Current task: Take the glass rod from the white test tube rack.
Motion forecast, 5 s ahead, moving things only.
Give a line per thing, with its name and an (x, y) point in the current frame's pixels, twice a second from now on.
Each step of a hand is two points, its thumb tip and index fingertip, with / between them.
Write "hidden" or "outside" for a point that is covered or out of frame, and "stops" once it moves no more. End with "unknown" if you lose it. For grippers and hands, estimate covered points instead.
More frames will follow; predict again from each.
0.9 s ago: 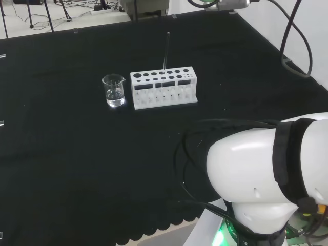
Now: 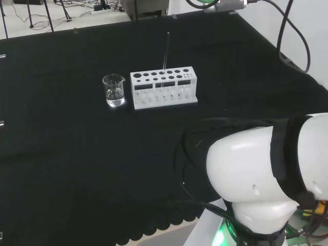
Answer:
white robot hand: outside outside outside outside outside outside outside outside (159, 43)/(161, 26) (161, 41)/(164, 29) (163, 44)/(164, 34)

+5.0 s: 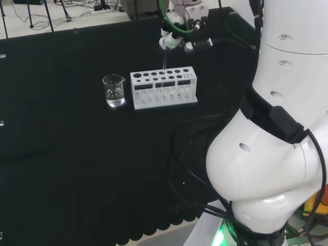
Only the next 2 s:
clear glass rod: (165, 65) (165, 65) (162, 63) (161, 49) (159, 41)
white robot hand: (163, 44)/(164, 34) (165, 46)/(163, 39) (165, 42)/(160, 34) (163, 28)/(157, 22) (160, 20)/(155, 14)

